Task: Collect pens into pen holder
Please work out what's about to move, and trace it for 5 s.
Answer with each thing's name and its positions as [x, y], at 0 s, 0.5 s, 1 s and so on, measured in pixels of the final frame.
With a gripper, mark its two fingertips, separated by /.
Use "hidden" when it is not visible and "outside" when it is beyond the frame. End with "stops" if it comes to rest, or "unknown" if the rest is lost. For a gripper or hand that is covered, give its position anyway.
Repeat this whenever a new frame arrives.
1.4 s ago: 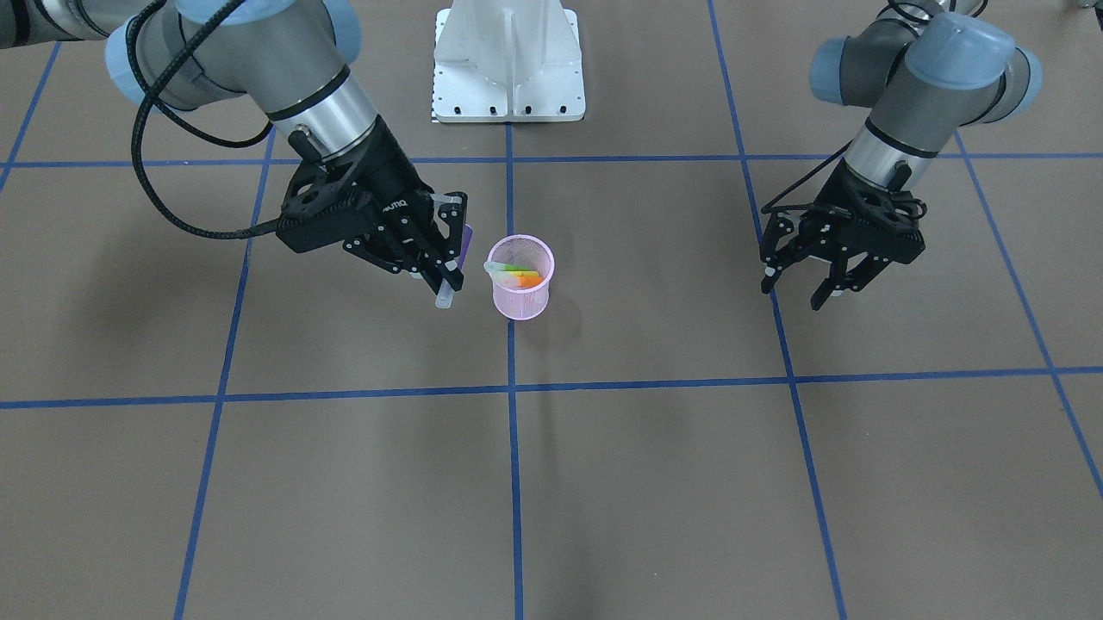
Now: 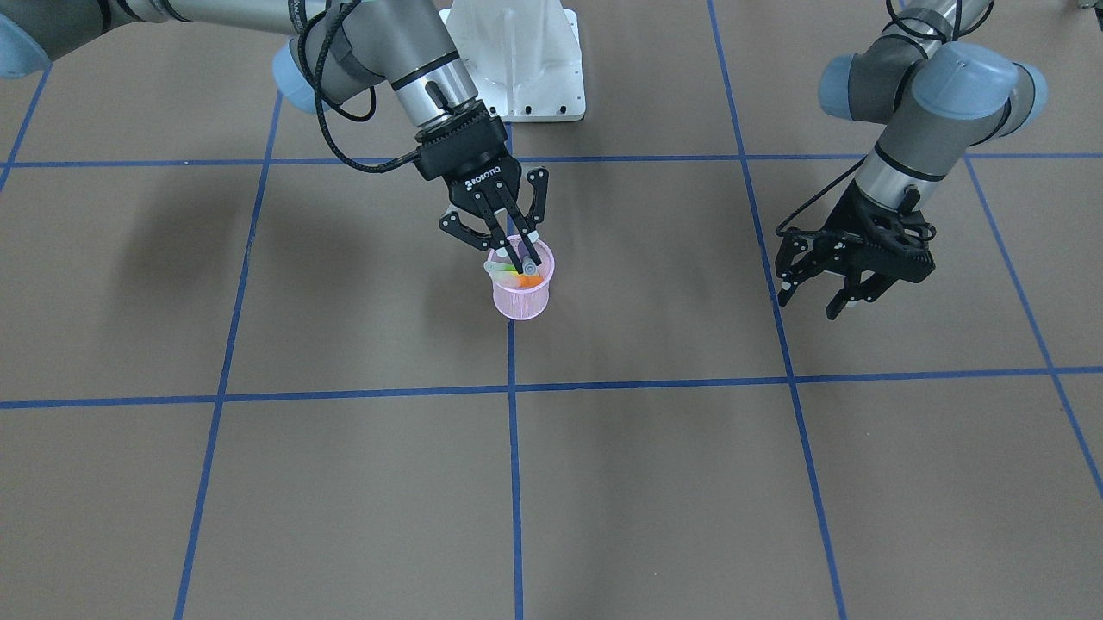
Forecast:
purple highlighter pen: [519, 243] [521, 247] [523, 253] [529, 268] [534, 281] stops
robot's left gripper: [825, 316]/[780, 303] [825, 317]/[780, 305] [827, 319]/[781, 306] [828, 320]/[782, 308] [859, 321]/[812, 309] [964, 334]/[893, 316] [1098, 340]/[1022, 316] outside outside outside outside
robot's right gripper: [542, 268]/[531, 274] [544, 277]/[533, 282] [546, 277]/[535, 282] [566, 260]/[514, 284] [551, 229]/[485, 264] [373, 269]/[297, 301] [97, 294]/[15, 325] outside outside outside outside

